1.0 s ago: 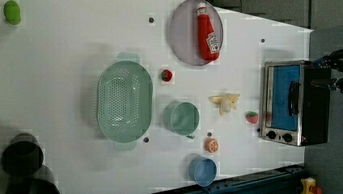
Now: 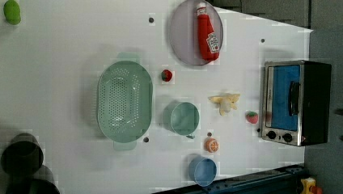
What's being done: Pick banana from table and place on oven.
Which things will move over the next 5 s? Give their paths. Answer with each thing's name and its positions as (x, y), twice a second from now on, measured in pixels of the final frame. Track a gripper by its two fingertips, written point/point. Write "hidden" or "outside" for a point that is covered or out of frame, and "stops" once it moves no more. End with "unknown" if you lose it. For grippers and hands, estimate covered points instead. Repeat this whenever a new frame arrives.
peeled toy banana: (225, 102) (225, 102) (225, 102) (226, 101) (227, 100) (257, 96) (292, 91) (333, 94) (337, 95) (338, 108) (336, 105)
black robot gripper: (333, 111)/(340, 138) (292, 102)/(300, 125) (250, 92)/(260, 112) (228, 92)/(239, 107) (219, 98)/(230, 107) (247, 95)/(259, 105) (282, 90)/(295, 102) (329, 91)/(340, 103) (334, 91)/(341, 103) (339, 104)/(341, 114) (333, 101)/(340, 114)

